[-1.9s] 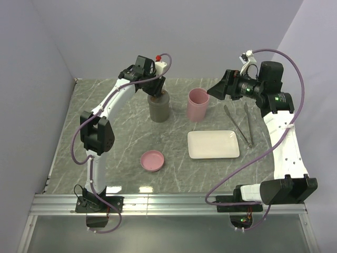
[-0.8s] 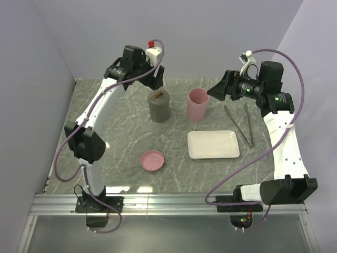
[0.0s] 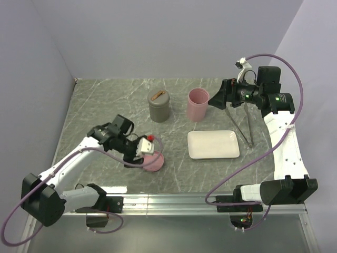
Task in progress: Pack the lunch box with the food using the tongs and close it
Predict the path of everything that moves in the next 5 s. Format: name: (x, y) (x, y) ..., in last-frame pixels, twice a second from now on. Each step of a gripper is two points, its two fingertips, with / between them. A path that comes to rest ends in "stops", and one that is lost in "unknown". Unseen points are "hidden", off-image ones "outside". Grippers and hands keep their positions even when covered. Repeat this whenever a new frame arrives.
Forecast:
pink lid with brown strap: (152, 161) (152, 161) (152, 161) (163, 142) (165, 100) (166, 87) (167, 84) (170, 84) (172, 84) (173, 84) (180, 73)
robot's left gripper: (145, 153)/(143, 167) (151, 161)/(147, 171) (151, 168)/(149, 172) (158, 162)/(158, 162) (169, 113)/(169, 113) (171, 102)/(171, 102) (173, 99)/(173, 99) (175, 100)/(175, 100) (177, 101)/(177, 101) (177, 99)/(177, 101) (169, 91)/(176, 109)
robot's right gripper: (209, 102)/(221, 98) (209, 103)/(222, 99) (210, 103)/(222, 100) (208, 102)/(220, 99) (207, 88)/(210, 94) (188, 82)/(183, 90) (179, 86)/(176, 92) (178, 86)/(174, 91) (177, 87)/(176, 89) (178, 86)/(178, 86) (184, 74)/(184, 74)

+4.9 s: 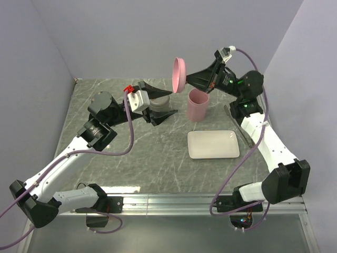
pink lid with brown strap: (179, 75) (187, 65) (197, 86) (199, 92) (198, 95) (197, 96) (196, 98) (195, 98) (195, 98) (192, 99) (182, 101)
pink cylindrical container: (197, 105) (197, 105) (197, 105) (197, 105) (197, 105) (196, 106) (195, 107) (195, 107) (195, 107) (192, 108) (182, 111)
robot's left gripper: (172, 92)/(177, 109) (149, 84)/(162, 99) (136, 100)/(152, 110) (136, 102)/(152, 112) (136, 102)/(152, 112) (133, 104)/(149, 111) (131, 102)/(146, 105) (125, 89)/(137, 87) (133, 91)/(138, 86) (144, 95)/(147, 90) (148, 98)/(151, 92)
robot's right gripper: (184, 77)/(184, 77) (195, 62)/(195, 62) (201, 86)/(201, 86) (202, 91)/(202, 91) (200, 95)/(200, 95) (199, 95)/(199, 95) (195, 97)/(198, 95) (216, 73)/(221, 74) (213, 99)/(216, 102) (206, 105)/(210, 110) (198, 105)/(201, 110)

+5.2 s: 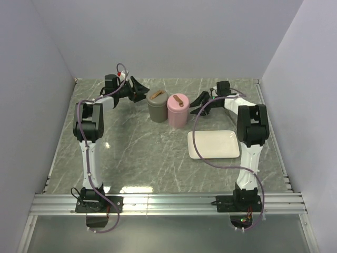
pink lid with brown strap: (178, 102) (177, 107) (177, 112) (176, 118) stops
pink cylindrical container: (178, 112) (177, 116) (177, 121) (176, 127) stops
grey lidded container: (157, 105) (157, 108) (155, 116) (153, 123) stops
robot's left gripper: (148, 97)/(151, 91) (155, 100)/(157, 95) (154, 111)/(155, 107) (150, 115)/(152, 112) (144, 115)/(147, 111) (122, 82)/(129, 88) (142, 101)/(147, 112) (141, 99)/(147, 109) (138, 96)/(145, 104) (143, 105)/(149, 114) (142, 106)/(148, 115)
robot's right gripper: (188, 107)/(191, 113) (183, 110)/(186, 115) (179, 113)/(182, 117) (174, 119)/(178, 123) (174, 117)/(178, 120) (196, 85)/(200, 86) (183, 111)/(188, 107) (179, 120)/(183, 113) (176, 123)/(179, 116) stops

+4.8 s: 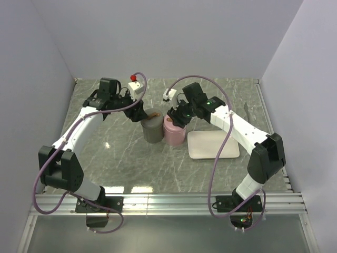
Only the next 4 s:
robot's left gripper: (142, 108)/(148, 117) (145, 104)/(151, 114) (152, 111)/(157, 121) (152, 110)/(159, 121) (144, 89)/(153, 100) (143, 91)/(152, 101) (138, 90)/(150, 99) (119, 91)/(132, 94) (110, 119)/(125, 121)
robot's right gripper: (174, 124)/(178, 117) (174, 120)/(179, 113) (187, 102)/(193, 97) (186, 112)/(191, 106) (180, 127)/(184, 120) (180, 127)/(185, 121) (178, 117)/(183, 110) (203, 98)/(216, 92) (211, 130)/(224, 126)

